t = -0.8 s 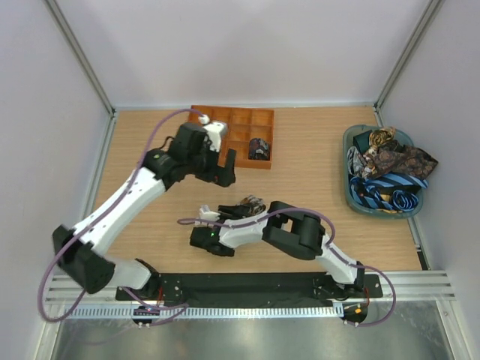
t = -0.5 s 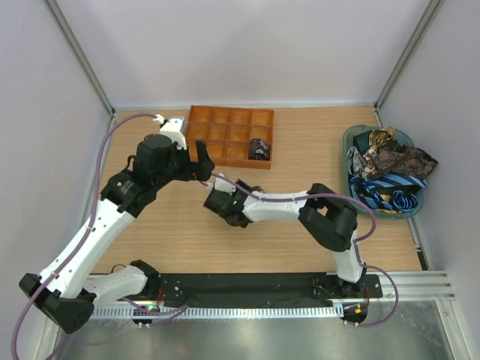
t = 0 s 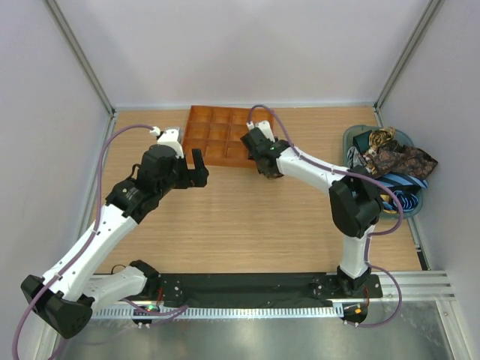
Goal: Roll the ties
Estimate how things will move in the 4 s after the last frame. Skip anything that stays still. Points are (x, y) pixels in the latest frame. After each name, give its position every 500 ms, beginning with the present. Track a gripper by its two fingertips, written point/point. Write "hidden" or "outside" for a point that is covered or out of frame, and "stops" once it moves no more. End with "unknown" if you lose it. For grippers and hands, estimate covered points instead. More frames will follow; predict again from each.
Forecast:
rolled brown-green patterned tie: (271, 169) (260, 143) (251, 144) (242, 148) (237, 148) stops
robot's left gripper: (180, 172)/(208, 171) (178, 177)/(206, 177) (178, 179)/(205, 180) (177, 184)/(205, 186) (177, 185)/(204, 188) (177, 185)/(204, 189) (177, 186)/(204, 190) (178, 186)/(205, 190) (182, 200)/(206, 198)
robot's right gripper: (267, 167)/(278, 163) (252, 134)/(264, 132) (245, 139)/(257, 137) (236, 148)/(247, 146) (229, 151)/(240, 150) (230, 150)/(241, 151) (228, 150)/(245, 151) (223, 142)/(246, 142) (247, 162)/(274, 156)

